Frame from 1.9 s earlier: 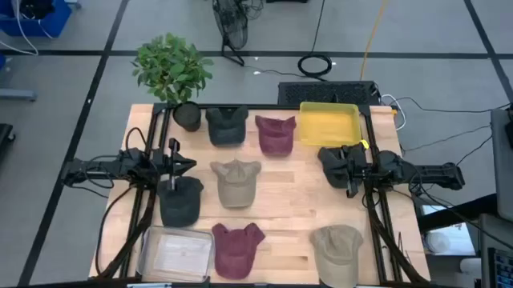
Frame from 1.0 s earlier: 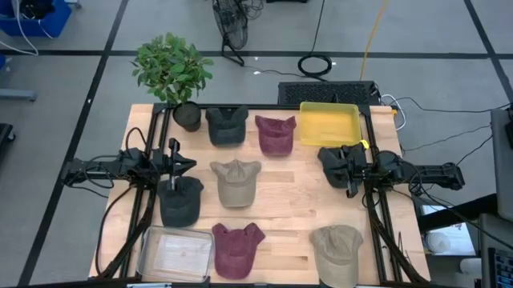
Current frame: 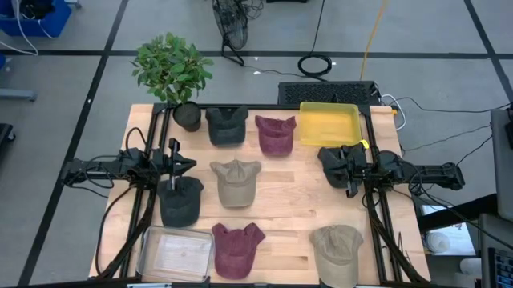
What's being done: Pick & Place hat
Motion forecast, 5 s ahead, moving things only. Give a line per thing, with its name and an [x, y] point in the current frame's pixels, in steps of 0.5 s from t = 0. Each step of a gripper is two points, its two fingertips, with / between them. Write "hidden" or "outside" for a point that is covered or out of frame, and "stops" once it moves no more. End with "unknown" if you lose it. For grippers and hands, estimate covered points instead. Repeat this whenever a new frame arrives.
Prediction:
robot's left gripper: [198, 163]/[198, 164] [198, 163]/[198, 164] [198, 163]/[198, 164] [198, 163]/[198, 164] [198, 163]/[198, 164] [198, 163]/[198, 164] [198, 162]/[198, 163] [192, 154]/[192, 155] [185, 149]/[185, 150] [204, 152]/[204, 153] [219, 165]/[219, 166]
robot's right gripper: [321, 173]/[321, 173] [321, 173]/[321, 173] [321, 173]/[321, 173] [321, 173]/[321, 173] [323, 170]/[323, 170] [326, 165]/[326, 165] [326, 151]/[326, 151] [317, 154]/[317, 154] [303, 163]/[303, 160] [300, 163]/[302, 157] [303, 172]/[304, 164]

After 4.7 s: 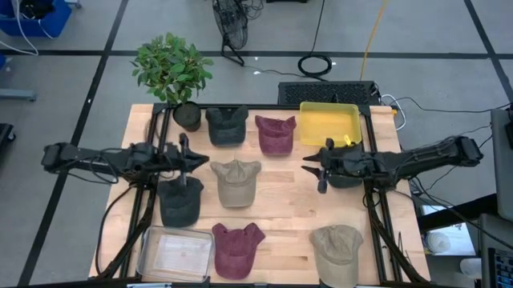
black baseball cap: [341, 166] [341, 166] [341, 166] [341, 166] [341, 166] [341, 166] [341, 165] [340, 163] [329, 164] [312, 168] [269, 174]
robot's left gripper: [212, 159]/[212, 160] [220, 167]/[220, 168] [220, 165]/[220, 166] [220, 165]/[220, 166] [220, 166]/[220, 167] [220, 166]/[220, 167] [220, 166]/[220, 167] [220, 166]/[220, 167] [220, 166]/[220, 167] [228, 171]/[228, 173] [235, 168]/[236, 183]
robot's right gripper: [301, 166]/[302, 160] [304, 176]/[305, 169] [315, 176]/[317, 168] [334, 186]/[336, 178] [351, 191]/[352, 182] [350, 189]/[352, 180] [349, 186]/[351, 178] [347, 177]/[348, 172] [348, 176]/[348, 175] [321, 175]/[321, 175] [291, 171]/[291, 171]

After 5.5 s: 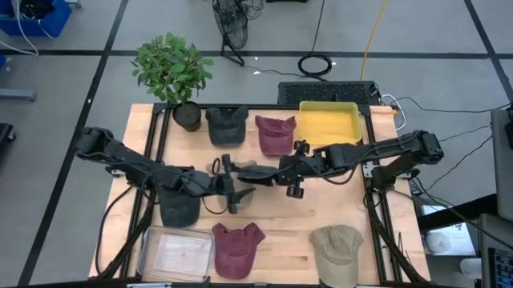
black baseball cap: [260, 175] [261, 177] [262, 179] [263, 181] [268, 190] [242, 210] [213, 222] [192, 236] [184, 252] [184, 253] [176, 254]
robot's left gripper: [255, 171]/[257, 188] [267, 173]/[269, 189] [265, 169]/[268, 181] [266, 174]/[267, 175] [266, 176]/[266, 177] [241, 190]/[241, 191] [200, 204]/[200, 205] [175, 219]/[175, 219] [170, 241]/[170, 242] [172, 244]/[172, 245] [165, 233]/[165, 234]
robot's right gripper: [284, 171]/[284, 171] [282, 173]/[282, 173] [281, 173]/[281, 173] [281, 176]/[281, 175] [287, 180]/[287, 174] [304, 188]/[304, 179] [302, 188]/[303, 180] [302, 188]/[302, 180] [301, 188]/[301, 180] [299, 190]/[299, 182] [298, 190]/[298, 183]

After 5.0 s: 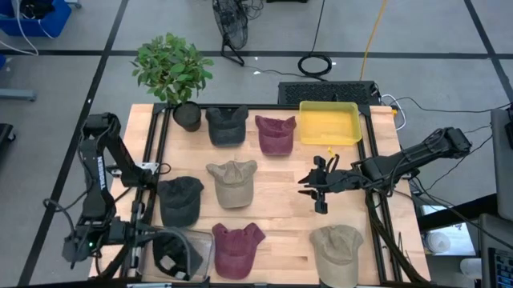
black baseball cap: [176, 254] [176, 253] [178, 247] [181, 244] [182, 245] [184, 244] [184, 244] [184, 244] [178, 248] [175, 251] [172, 256]
robot's left gripper: [165, 233]/[165, 234] [170, 234]/[170, 234] [179, 222]/[178, 223] [180, 224]/[180, 225] [184, 217]/[183, 228] [195, 205]/[194, 219] [208, 207]/[205, 220] [200, 218]/[196, 230] [194, 230]/[193, 232] [188, 232]/[188, 232] [176, 245]/[175, 245]

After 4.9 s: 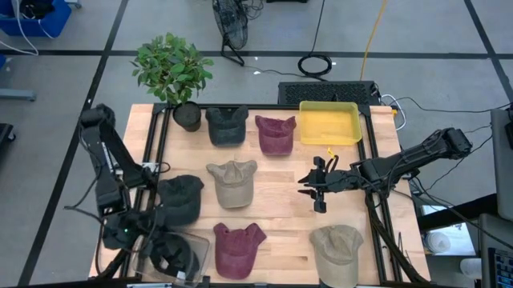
black baseball cap: [173, 255] [170, 261] [170, 262] [172, 265] [175, 268] [174, 267] stops
robot's left gripper: [179, 239]/[179, 240] [174, 254]/[169, 264] [168, 257]/[161, 269] [159, 266]/[153, 275] [155, 266]/[151, 272] [158, 263]/[154, 269] [169, 259]/[164, 270] [164, 275]/outside [159, 280]/outside [163, 277]/[160, 282] [163, 279]/[162, 284]

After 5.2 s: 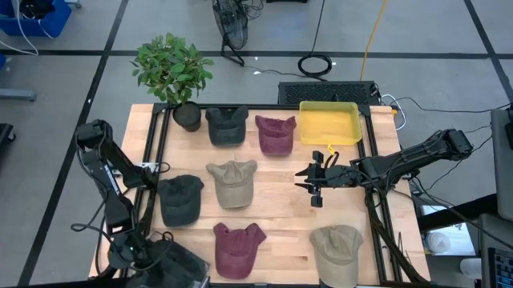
black baseball cap: [171, 266] [169, 265] [170, 265] [171, 266] [172, 265] [180, 263] [188, 260] stops
clear plastic container: [169, 263] [171, 262] [171, 262] [171, 262] [171, 261] [177, 258] [183, 257] stops
robot's left gripper: [162, 282]/[160, 286] [169, 261]/[166, 266] [179, 248]/[177, 253] [188, 232]/[183, 244] [187, 231]/[184, 242] [184, 237]/[183, 239] [182, 237]/[182, 240] [175, 239]/[173, 244] [174, 228]/[172, 237] [161, 232]/[159, 239] [171, 228]/[168, 235]

